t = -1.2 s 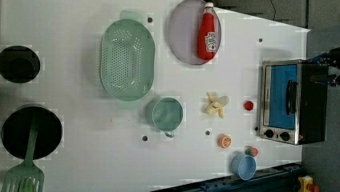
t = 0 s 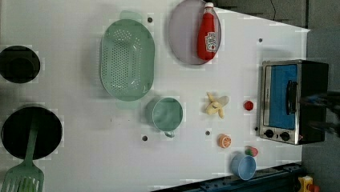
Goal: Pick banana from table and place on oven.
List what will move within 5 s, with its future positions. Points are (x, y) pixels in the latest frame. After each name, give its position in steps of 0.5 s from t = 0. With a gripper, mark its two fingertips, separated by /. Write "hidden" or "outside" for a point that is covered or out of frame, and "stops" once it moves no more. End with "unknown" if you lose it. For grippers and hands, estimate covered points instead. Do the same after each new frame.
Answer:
peeled toy banana: (217, 106) (217, 106) (217, 106) (218, 105) (221, 104) (223, 103) (262, 104) (306, 108) (328, 112) (330, 114) (328, 117)
black robot gripper: (299, 100)/(304, 124) (267, 98)/(275, 118) (235, 96)/(245, 113) (227, 95)/(236, 110) (226, 96)/(233, 107) (225, 96)/(231, 105) (266, 95)/(271, 105) (311, 99)/(316, 111) (332, 102)/(336, 115) (332, 105)/(337, 116) (328, 108)/(333, 117)

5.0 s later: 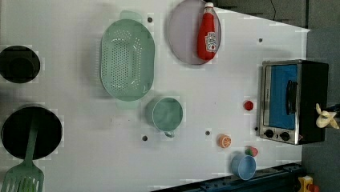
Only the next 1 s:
peeled toy banana: (328, 118) (322, 116) (316, 115)
black robot gripper: (327, 108)/(333, 117) (325, 101)/(334, 111) (323, 93)/(336, 105)

